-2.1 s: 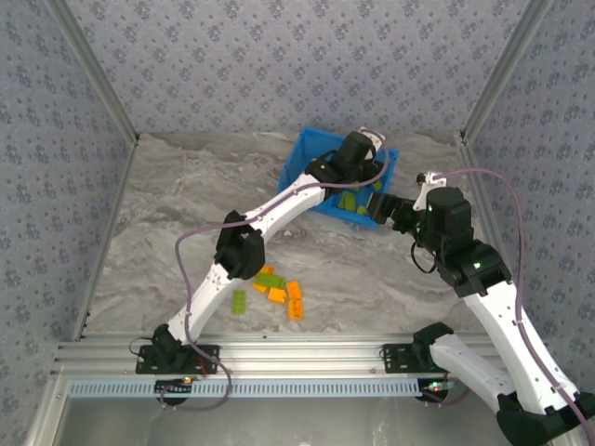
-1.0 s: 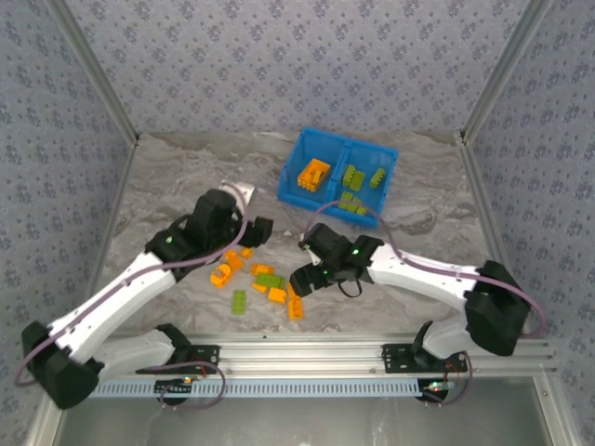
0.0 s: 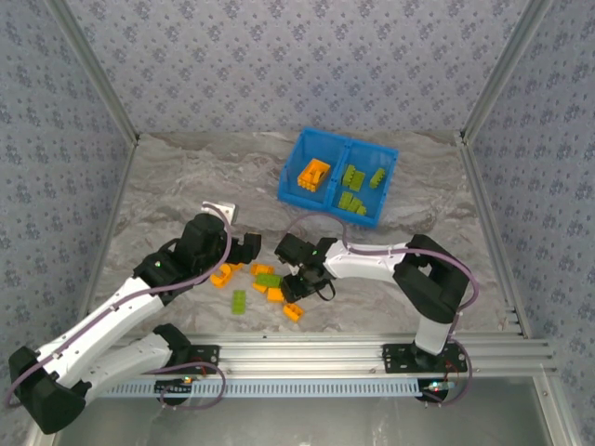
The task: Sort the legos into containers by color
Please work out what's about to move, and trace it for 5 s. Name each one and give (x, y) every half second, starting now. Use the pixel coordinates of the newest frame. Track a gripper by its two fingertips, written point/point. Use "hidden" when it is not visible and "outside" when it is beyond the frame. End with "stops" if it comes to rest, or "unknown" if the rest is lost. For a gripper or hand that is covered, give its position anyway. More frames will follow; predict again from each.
robot's left gripper: (220, 228)/(255, 235) (223, 227)/(257, 235) (228, 224)/(261, 232) (222, 236)/(255, 243) (230, 252)/(263, 258) (253, 274)/(284, 280) (257, 276)/(283, 281) (261, 276)/(280, 281) (339, 189)/(357, 197) (353, 174)/(370, 184) (352, 172)/(374, 184)
robot's right gripper: (291, 295)/(305, 288) (309, 272)/(318, 269) (303, 168)/(313, 167) (299, 175)/(315, 174) (301, 175)/(327, 171) (313, 204)/(345, 198) (313, 204)/(345, 197) (313, 204)/(345, 197) (363, 202)/(399, 205) (393, 217)/(431, 225) (386, 218)/(424, 223)

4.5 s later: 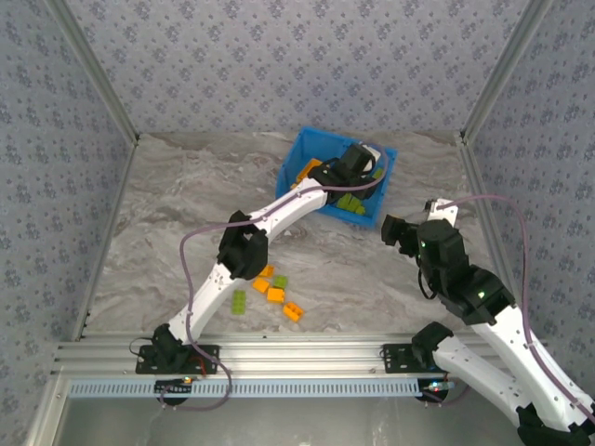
orange rectangular brick: (293, 311) (293, 311) (293, 311) hidden hidden (289, 172) hidden (303, 177) stops
robot's left gripper: (353, 174)/(370, 183) (352, 172)/(374, 184) (270, 170)/(299, 180) (189, 235)/(224, 230) (192, 239)/(227, 235) (203, 236)/(237, 235) (204, 246)/(238, 244) (201, 266)/(233, 255) (204, 283)/(234, 270) (211, 282)/(228, 274) (227, 224)/(243, 216)
robot's right gripper: (393, 217)/(431, 225) (386, 217)/(424, 223) (306, 273)/(332, 253) (282, 327)/(299, 298) (294, 314)/(298, 307) (295, 210)/(304, 205) (297, 171)/(305, 167) (297, 167)/(315, 158) (310, 185)/(343, 173) (316, 210)/(348, 200) (319, 203)/(353, 195)

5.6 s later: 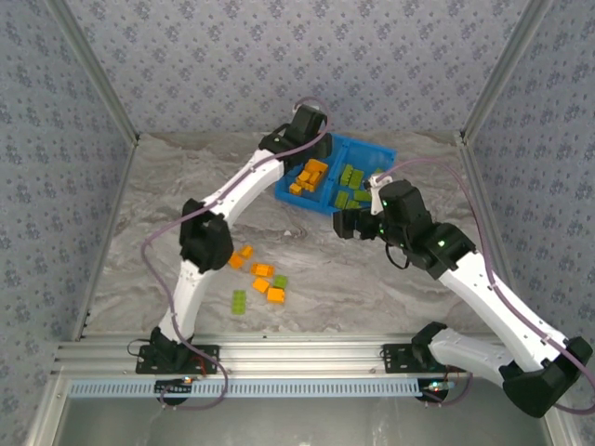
orange rectangular brick: (262, 269) (262, 269) (262, 269) (262, 269) (262, 269) hidden hidden (300, 162) stops
robot's left gripper: (306, 143)/(323, 143) (306, 154)/(328, 154) (288, 139)/(320, 143) (208, 207)/(243, 209) (178, 236)/(212, 229) (185, 238)/(219, 230) (196, 236)/(229, 231) (200, 249)/(233, 241) (208, 268)/(238, 257) (219, 258)/(239, 249) (226, 254)/(235, 250)
robot's right gripper: (338, 215)/(373, 209) (344, 220)/(379, 214) (323, 231)/(356, 222) (266, 272)/(286, 247) (260, 273)/(276, 253) (267, 262)/(273, 255) (291, 176)/(300, 173) (302, 155)/(317, 153) (302, 150)/(326, 144) (309, 210)/(337, 198) (306, 213)/(334, 203)

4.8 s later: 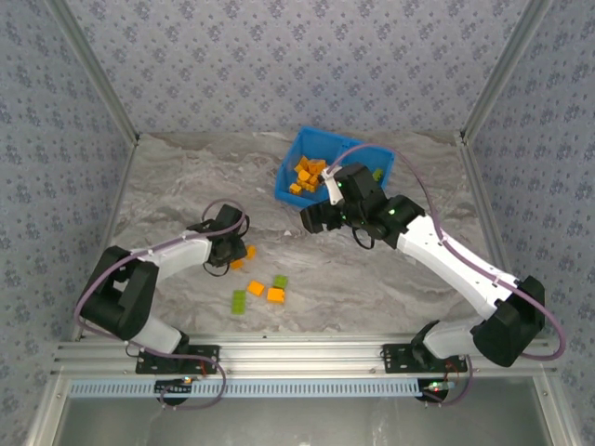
stepped orange brick: (233, 258) (243, 224) hidden (316, 153) stops
robot's left gripper: (226, 256)/(237, 251) (237, 217)/(246, 213) (294, 137)/(303, 136) (310, 134)/(325, 133) (279, 140)/(306, 139) (222, 219)/(253, 220) (201, 234)/(233, 231) (200, 240)/(232, 237) stops
robot's right gripper: (307, 214)/(335, 203) (309, 210)/(338, 201) (327, 216)/(359, 208) (338, 221)/(372, 214) (320, 231)/(352, 222) (276, 276)/(298, 255) (269, 280)/(300, 269) (277, 283)/(299, 277) (288, 279)/(298, 276) (326, 201)/(335, 200) (354, 167)/(370, 169)

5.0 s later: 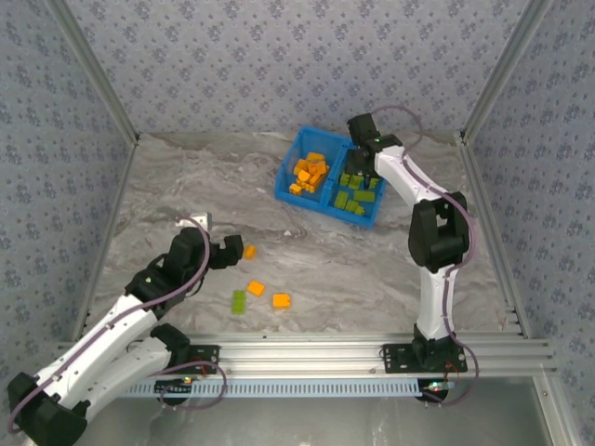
small orange brick: (249, 252) (249, 252) (247, 253) (251, 257) (249, 269) (249, 271) hidden hidden hidden hidden hidden
robot's left gripper: (201, 242)/(235, 238) (211, 248)/(242, 244) (234, 248)/(253, 248) (249, 245)/(255, 245) (260, 198)/(282, 201) (233, 265)/(266, 263) (246, 270)/(257, 268) (275, 207)/(285, 206) (302, 159)/(311, 160) (308, 142)/(325, 143) (281, 190)/(304, 196)
robot's right gripper: (353, 167)/(370, 169) (332, 179)/(365, 176) (337, 212)/(371, 206) (336, 212)/(371, 206) (339, 214)/(374, 209) (336, 220)/(370, 214) (335, 221)/(369, 216) (334, 218)/(369, 213) (341, 218)/(377, 213) (349, 219)/(385, 215) (343, 217)/(378, 213)

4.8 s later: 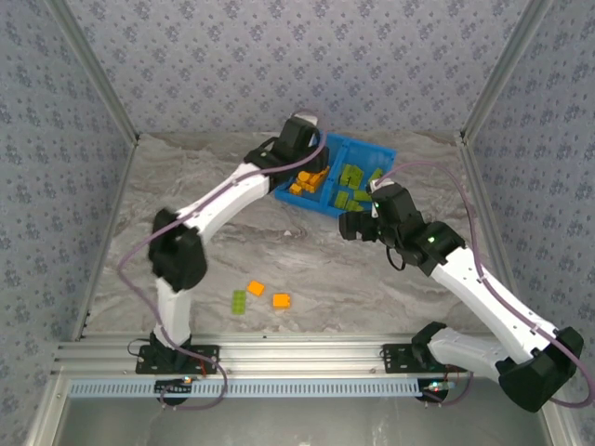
small orange brick: (256, 288) (256, 288) (256, 288) hidden hidden hidden (300, 214) hidden hidden hidden hidden
orange square brick: (281, 300) (281, 300) (282, 301) (298, 305) (315, 308) (328, 311) stops
robot's left gripper: (301, 152)/(322, 154) (258, 259)/(281, 267) (244, 283)/(269, 290) (247, 288)/(267, 293) (245, 287)/(268, 292) (255, 288)/(266, 290) (272, 234)/(280, 236) (280, 215)/(307, 220) (285, 211)/(310, 216) (289, 211)/(302, 214) (291, 189)/(305, 192)
robot's right gripper: (346, 219)/(382, 215) (336, 213)/(370, 209) (333, 215)/(366, 211) (333, 215)/(367, 211) (332, 215)/(365, 212) (332, 215)/(366, 212) (333, 214)/(367, 211) (340, 213)/(375, 210) stops

